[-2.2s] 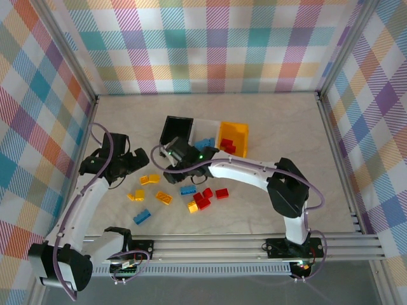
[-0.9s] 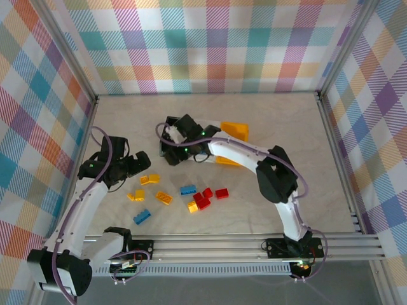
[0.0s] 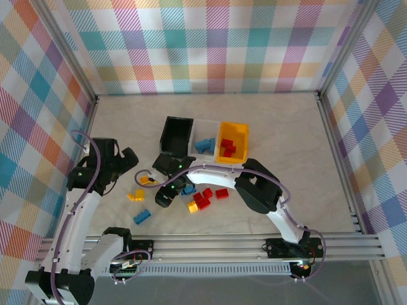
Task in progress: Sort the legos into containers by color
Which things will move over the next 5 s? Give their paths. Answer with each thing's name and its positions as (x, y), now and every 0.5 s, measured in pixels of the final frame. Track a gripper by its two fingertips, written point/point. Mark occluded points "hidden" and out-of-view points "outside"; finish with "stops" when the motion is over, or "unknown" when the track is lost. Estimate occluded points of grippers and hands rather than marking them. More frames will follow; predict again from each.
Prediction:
robot's left gripper: (107, 171)/(129, 157) (103, 174)/(124, 158) (105, 175)/(126, 159) (108, 174)/(129, 159) (120, 185)/(139, 170) (123, 183)/(141, 167) (126, 182)/(144, 167) (129, 182)/(148, 168) stops
robot's right gripper: (162, 203)/(171, 190) (162, 205)/(169, 195) (166, 199)/(170, 194) (172, 159)/(177, 155) (171, 144)/(176, 140) (172, 149)/(180, 143) (181, 198)/(193, 186) (189, 224)/(202, 213) (187, 220)/(201, 210) (187, 215)/(199, 206) (185, 208)/(196, 200)

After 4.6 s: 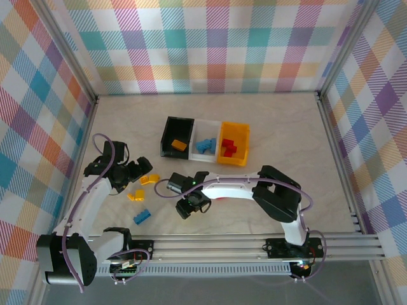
small yellow lego brick: (144, 180) (144, 180) (144, 180) (144, 180) (144, 180) (144, 180) (144, 180) (144, 180) (149, 180) (156, 179) (156, 179)
small yellow lego brick: (154, 179) (154, 179) (154, 179) (154, 179) (154, 179) (154, 179) (154, 179) (154, 179) (158, 178) (165, 177) (165, 177)
robot's left gripper: (129, 182)/(148, 169) (129, 182)/(148, 169) (129, 182)/(148, 169) (129, 182)/(148, 169) (129, 183)/(148, 169) (130, 185)/(149, 171) (133, 188)/(151, 177) (139, 181)/(157, 172) (149, 179)/(166, 172) (151, 175)/(169, 168) (160, 169)/(178, 166)
robot's right gripper: (185, 212)/(197, 203) (185, 209)/(196, 200) (189, 208)/(194, 203) (178, 164)/(184, 160) (171, 140)/(177, 137) (168, 140)/(178, 134) (178, 150)/(189, 144) (189, 165)/(199, 159) (189, 166)/(200, 160) (189, 166)/(200, 161) (192, 168)/(202, 163)

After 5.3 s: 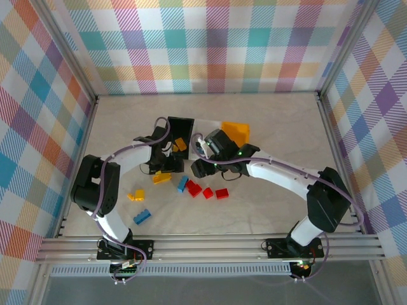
small yellow lego brick: (165, 177) (167, 182) (167, 182) (167, 182) (166, 182) (166, 183) hidden hidden hidden (182, 142) (182, 142)
robot's left gripper: (162, 172)/(180, 171) (164, 179)/(181, 179) (161, 180)/(176, 180) (162, 180)/(176, 179) (163, 181)/(173, 182) (164, 181)/(171, 181) (169, 148)/(177, 148) (172, 144)/(183, 144) (164, 153)/(178, 153) (164, 189)/(179, 189) (170, 195)/(182, 196)
robot's right gripper: (194, 170)/(205, 164) (194, 169)/(205, 164) (192, 172)/(202, 166) (193, 174)/(204, 168) (194, 174)/(204, 168) (193, 174)/(204, 168) (198, 169)/(209, 164) (205, 175)/(216, 169) (208, 179)/(219, 173) (212, 183)/(224, 177) (214, 183)/(225, 177)

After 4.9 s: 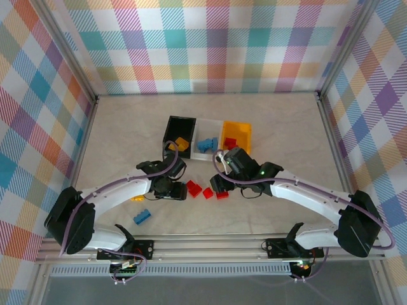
long blue lego brick: hidden hidden hidden hidden (189, 154) hidden (211, 137) stops
robot's left gripper: (169, 194)/(182, 196) (172, 197)/(181, 198) (172, 196)/(178, 197) (173, 186)/(179, 187) (193, 153)/(199, 154) (204, 137)/(210, 138) (202, 138)/(211, 140) (183, 147)/(194, 149) (174, 158)/(184, 160) (171, 160)/(182, 161) (168, 173)/(179, 173)
robot's right gripper: (214, 183)/(225, 177) (214, 182)/(226, 176) (215, 182)/(227, 177) (217, 181)/(229, 176) (224, 173)/(236, 169) (231, 172)/(243, 169) (228, 179)/(242, 175) (216, 200)/(233, 192) (215, 193)/(228, 188) (218, 190)/(229, 185) (225, 147)/(237, 144)

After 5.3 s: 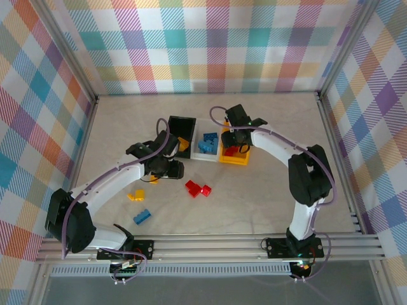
robot's left gripper: (168, 172)/(179, 173) (167, 173)/(179, 174) (170, 170)/(184, 170) (167, 169)/(182, 168) (164, 170)/(180, 169) (160, 170)/(176, 168) stops
robot's right gripper: (227, 142)/(238, 139) (227, 138)/(240, 135) (220, 151)/(235, 146) (211, 186)/(225, 178) (203, 194)/(217, 185) (199, 195)/(212, 186) (199, 198)/(209, 189) (200, 198)/(210, 189) (203, 197)/(210, 189) (206, 196)/(212, 190) (208, 194)/(217, 186)

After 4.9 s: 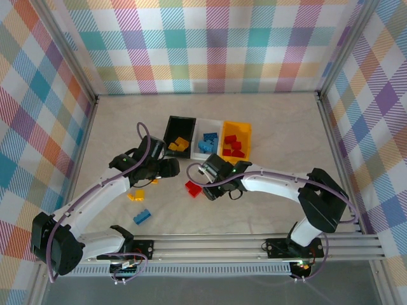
small red lego brick: hidden hidden hidden hidden (225, 166) (232, 187) (232, 187) (232, 187) (232, 187) (232, 179) (231, 172)
robot's right gripper: (209, 192)/(217, 185) (203, 196)/(212, 187) (204, 194)/(209, 189) (205, 190)/(211, 185) (222, 155)/(229, 151) (225, 147)/(236, 143) (223, 191)/(241, 187) (227, 189)/(242, 189) (226, 186)/(239, 186) (228, 184)/(235, 185) (231, 158)/(238, 158)

